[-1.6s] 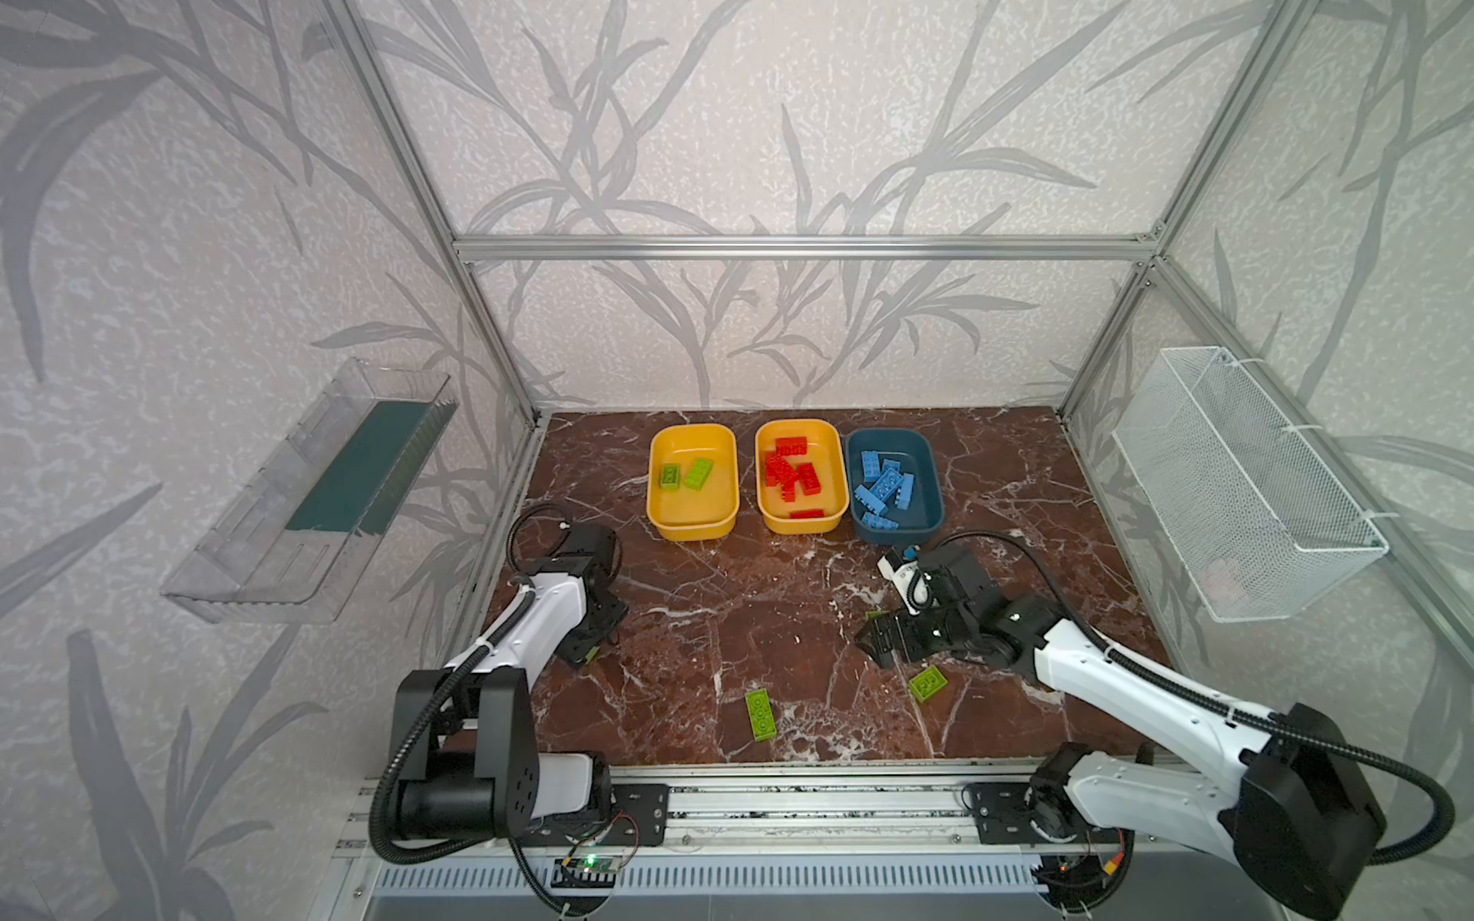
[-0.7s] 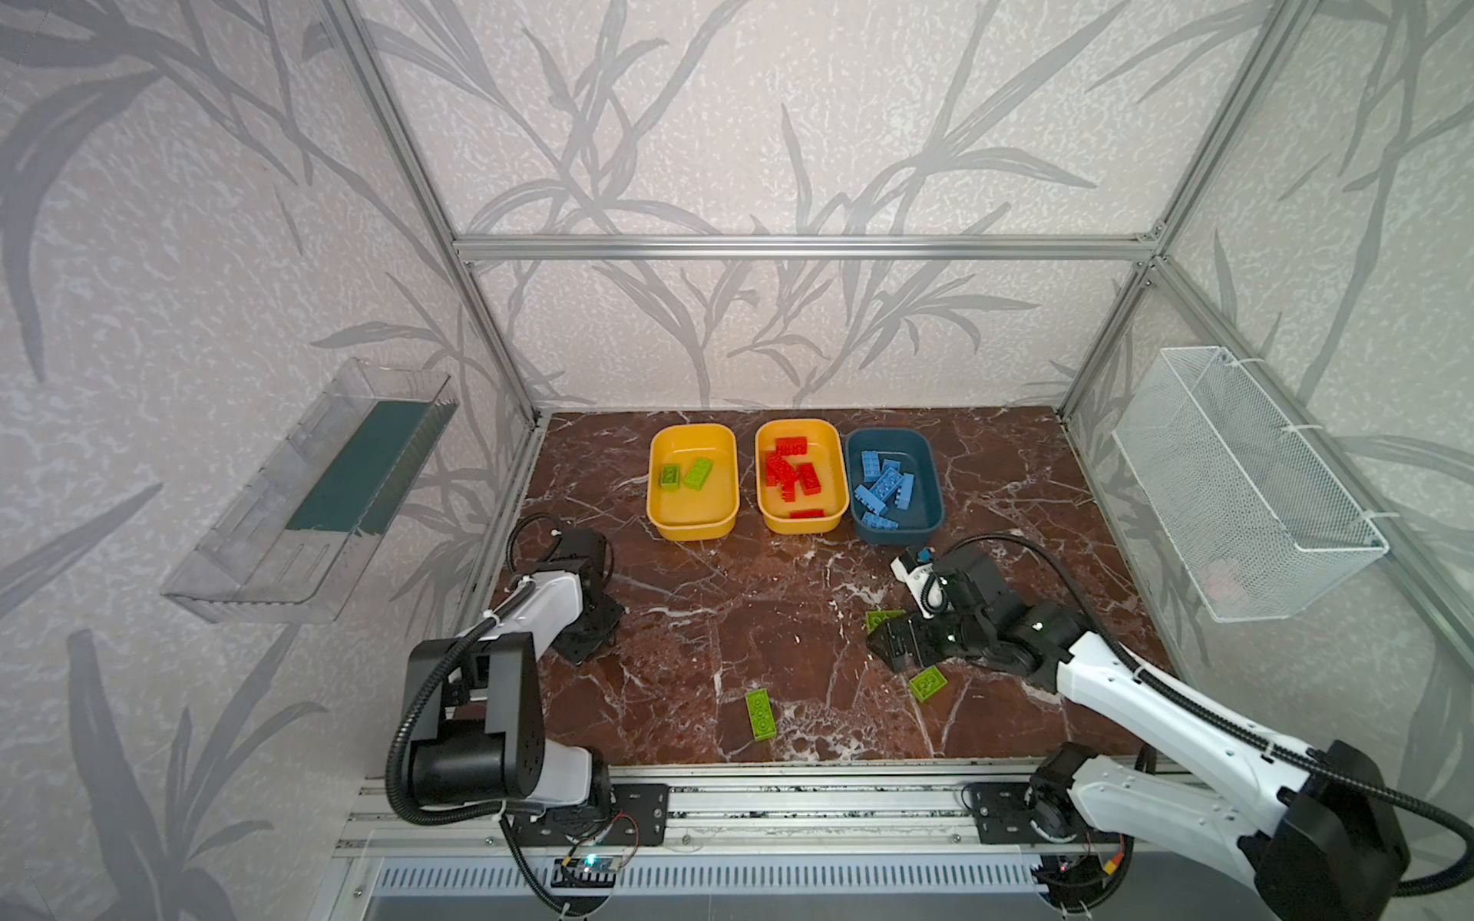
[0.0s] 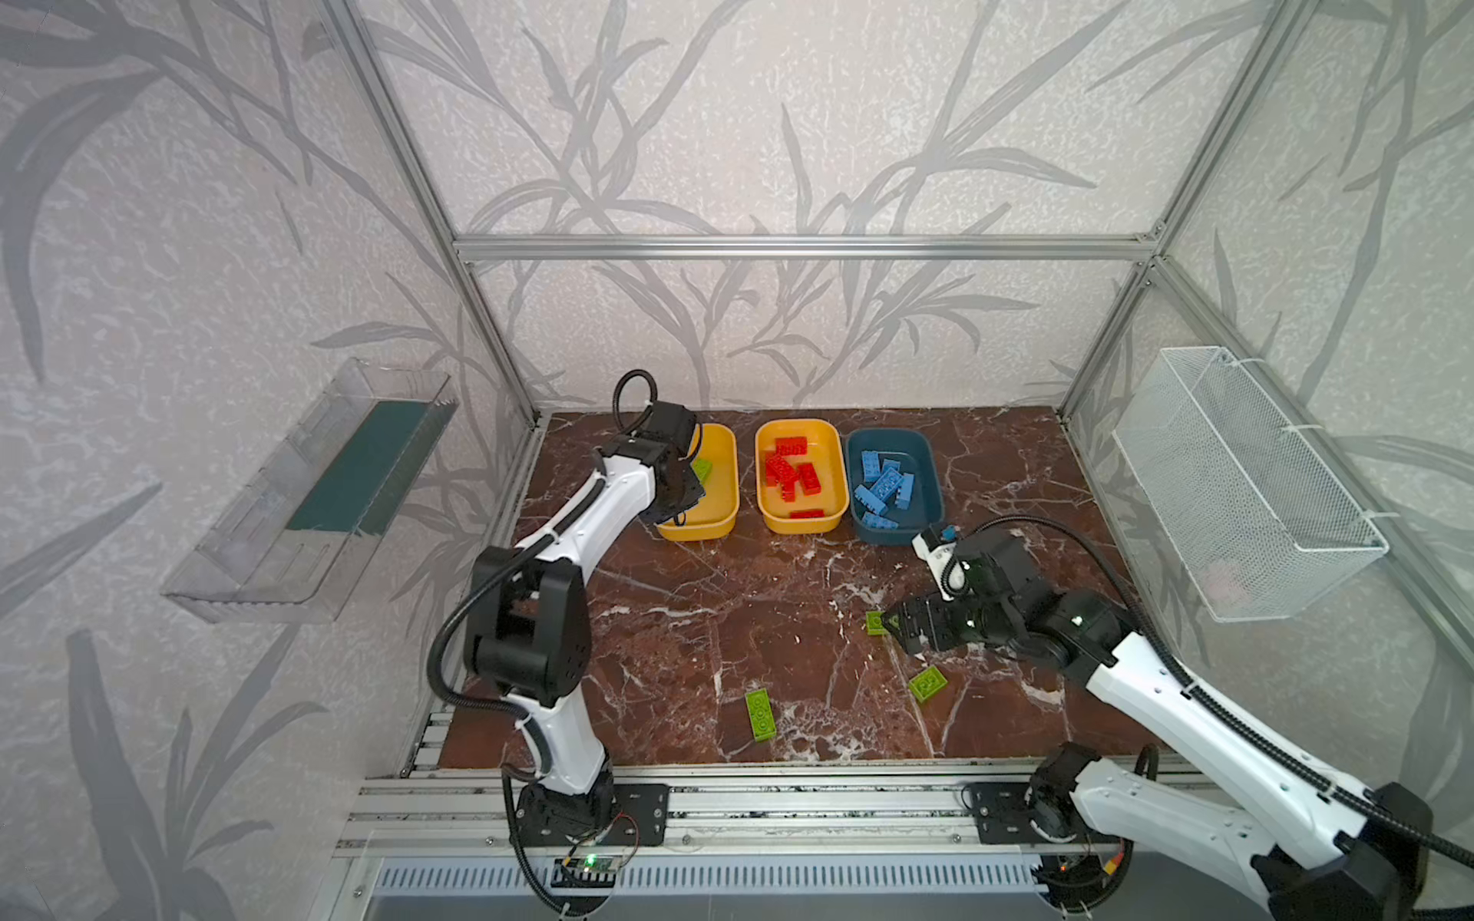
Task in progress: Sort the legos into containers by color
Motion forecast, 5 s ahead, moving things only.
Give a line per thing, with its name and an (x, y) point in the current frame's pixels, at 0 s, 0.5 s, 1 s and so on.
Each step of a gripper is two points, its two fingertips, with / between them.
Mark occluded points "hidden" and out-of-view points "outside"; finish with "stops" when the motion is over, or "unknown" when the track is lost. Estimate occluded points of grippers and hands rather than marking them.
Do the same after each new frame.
long green lego brick: (760, 714) (760, 714) (760, 714) (760, 714) (760, 714) (762, 718) (753, 693) (717, 586) (675, 497) (682, 490) (686, 486)
left gripper: (661, 525)/(682, 520) (689, 547)/(715, 536) (716, 592)/(747, 577) (736, 708)/(770, 696) (740, 733)/(781, 717) (743, 734)/(779, 722) (739, 705)/(767, 699) (703, 598)/(730, 593) (664, 504)/(693, 500) (680, 497)/(712, 486) (696, 531)/(727, 516)
right gripper: (882, 622)/(905, 654) (886, 615)/(906, 649) (894, 617)/(912, 652) (916, 647)/(936, 682) (923, 656)/(949, 694) (921, 656)/(948, 695) (920, 654)/(946, 692) (923, 648)/(948, 687) (914, 640)/(936, 677) (897, 619)/(912, 655) (877, 600)/(885, 636)

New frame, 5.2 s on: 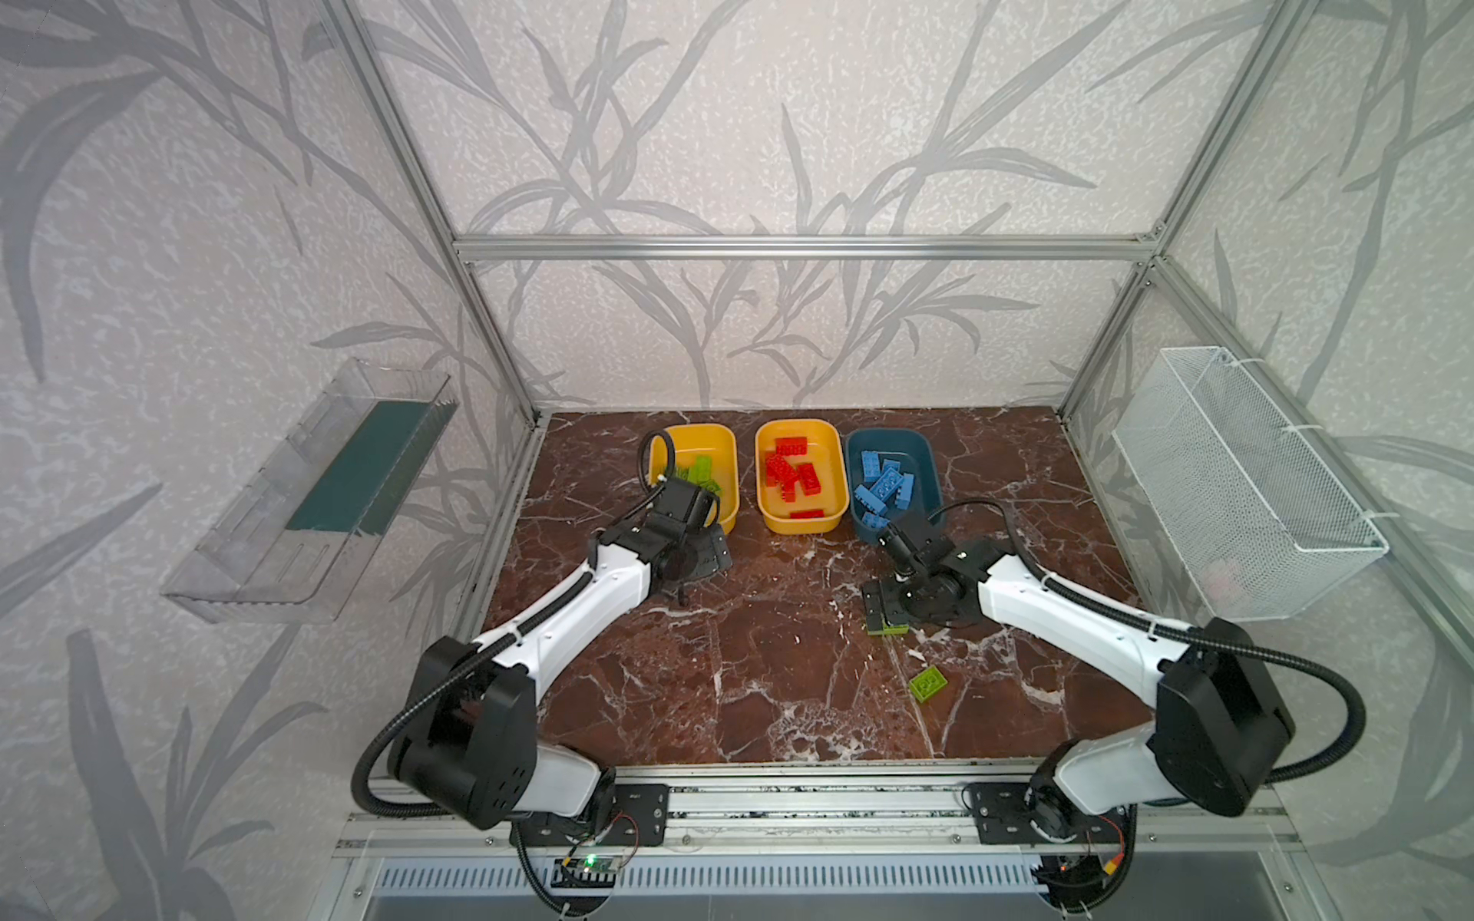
rectangular green lego brick: (887, 622) (887, 622) (887, 622) (909, 622) (977, 622) hidden hidden hidden (1027, 610) (911, 549) (785, 495)
left gripper: (703, 578)/(728, 564) (691, 614)/(716, 599) (700, 640)/(723, 624) (704, 645)/(727, 630) (700, 647)/(723, 633) (704, 645)/(727, 631) (721, 634)/(743, 620) (730, 625)/(752, 613) (736, 619)/(756, 608) (714, 631)/(736, 616) (687, 652)/(708, 635)
right gripper: (866, 594)/(873, 631) (837, 590)/(846, 627) (852, 599)/(859, 632) (846, 599)/(855, 631) (841, 587)/(848, 617) (897, 587)/(907, 620) (990, 594)/(1011, 623) (1009, 596)/(1032, 620) (1017, 596)/(1040, 616) (901, 535)/(922, 553) (754, 479)/(769, 498)

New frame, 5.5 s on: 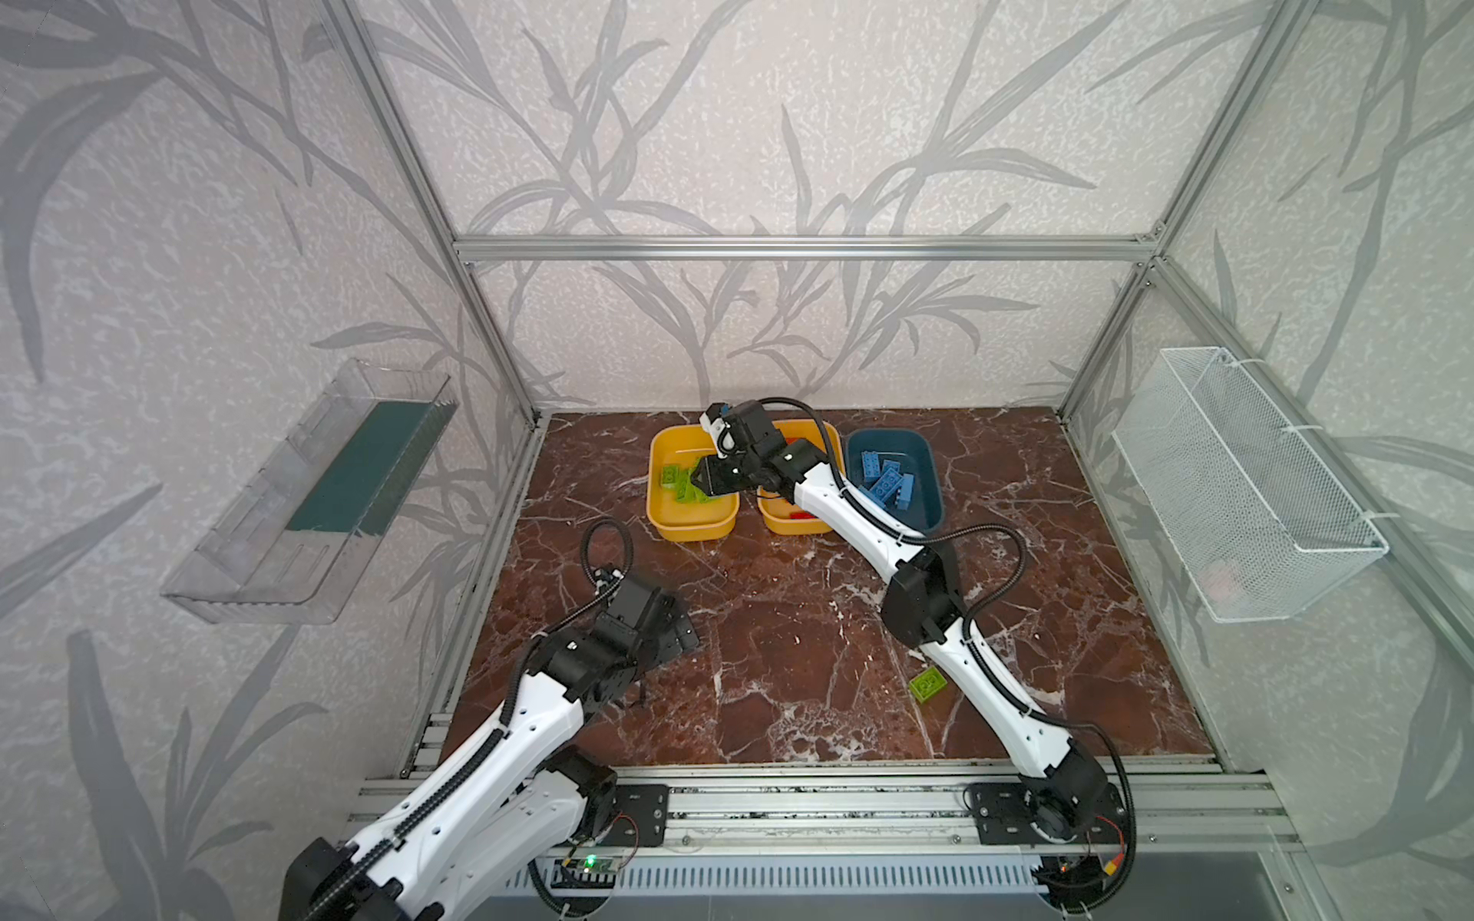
short green lego brick: (926, 682) (926, 682) (926, 682) hidden hidden hidden hidden hidden hidden (712, 518) (712, 518)
left gripper: (675, 661)/(698, 642) (680, 651)/(703, 634) (712, 654)/(724, 623) (761, 676)/(765, 635) (778, 688)/(783, 649) (776, 688)/(778, 649) (758, 686)/(758, 649) (689, 657)/(706, 638) (662, 644)/(683, 626) (650, 622)/(670, 602) (647, 592)/(662, 571)
right gripper: (693, 474)/(705, 495) (708, 453)/(721, 479) (825, 555)/(837, 587) (901, 652)/(914, 688) (894, 672)/(910, 707) (898, 679)/(914, 705) (877, 638)/(894, 661) (741, 523)/(757, 542) (688, 492)/(704, 513) (768, 525)/(792, 552) (911, 566)/(920, 598)

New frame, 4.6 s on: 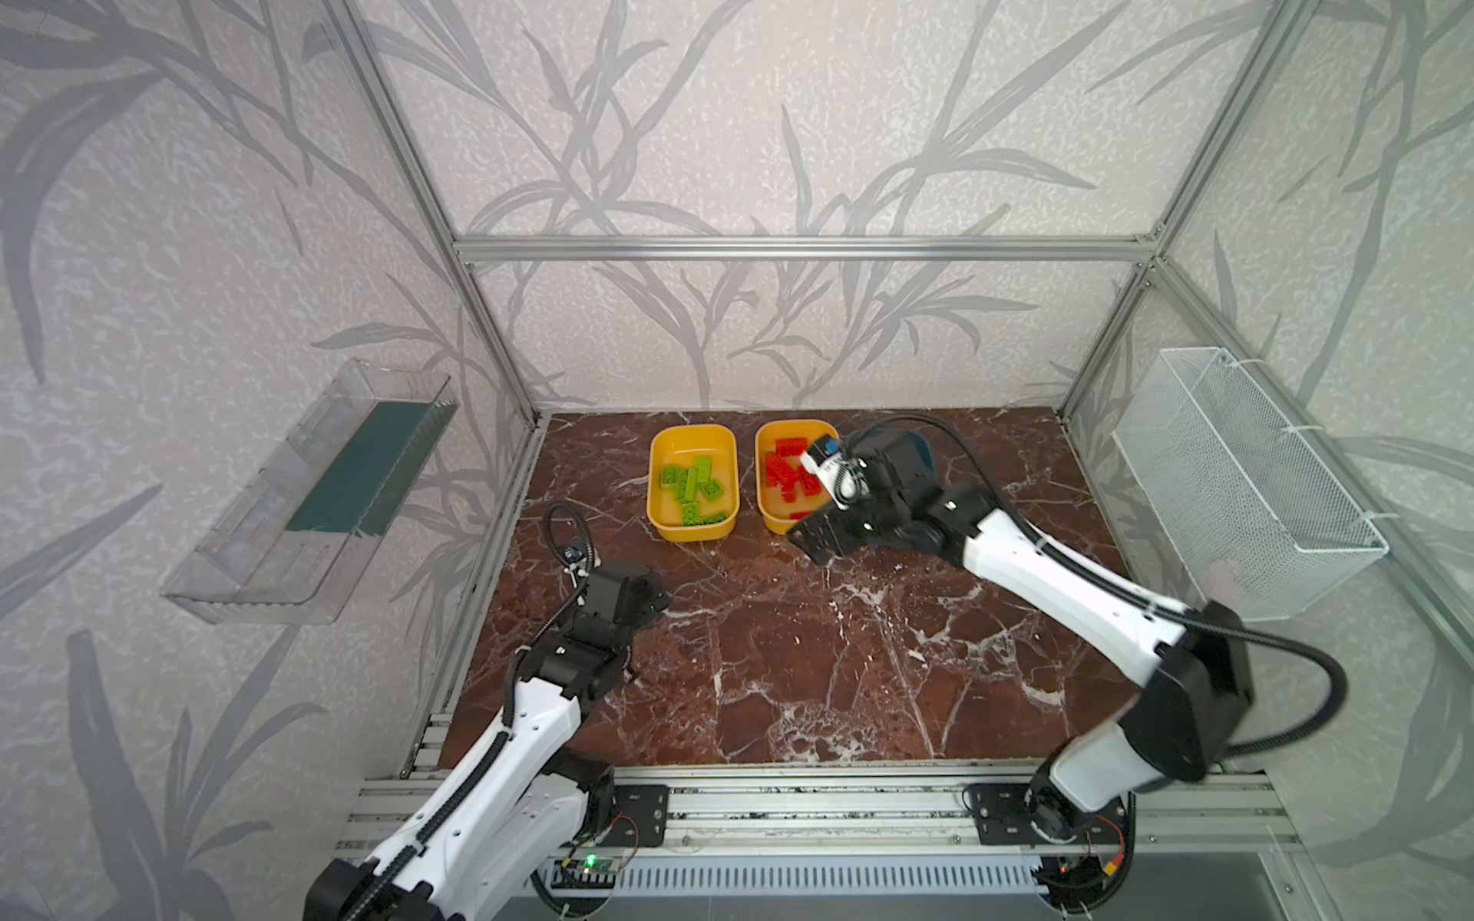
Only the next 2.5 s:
left gripper: (647, 617)/(668, 596) (642, 590)/(657, 570) (628, 585)/(641, 563) stops
right gripper: (790, 534)/(815, 562) (916, 568)/(926, 599) (935, 571)/(945, 600) (938, 562)/(948, 589) stops

